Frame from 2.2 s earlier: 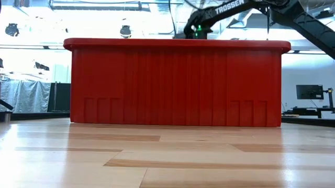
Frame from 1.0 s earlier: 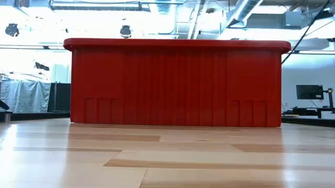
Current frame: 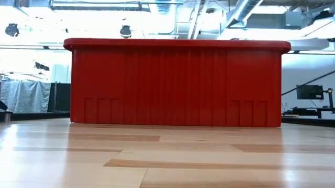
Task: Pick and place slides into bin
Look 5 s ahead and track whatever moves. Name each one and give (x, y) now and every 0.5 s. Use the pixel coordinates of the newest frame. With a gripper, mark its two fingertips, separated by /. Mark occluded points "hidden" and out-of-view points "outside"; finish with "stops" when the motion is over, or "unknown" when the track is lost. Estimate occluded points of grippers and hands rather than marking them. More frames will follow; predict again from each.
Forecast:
robot's left gripper: outside outside outside (69, 32)/(69, 32) (77, 43)/(77, 43) (76, 43)/(76, 43) (77, 42)/(77, 42) (77, 7)/(77, 7) outside outside (65, 5)/(65, 5)
robot's right gripper: outside outside outside (295, 14)/(295, 14) (291, 17)/(291, 17) (261, 36)/(261, 36) (261, 33)/(261, 33) outside outside outside outside

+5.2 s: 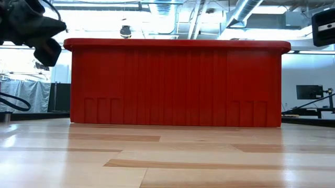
robot's left gripper: (65, 26)/(65, 26) (39, 49)/(39, 49) (34, 83)/(34, 83) (31, 88)/(31, 88) stops

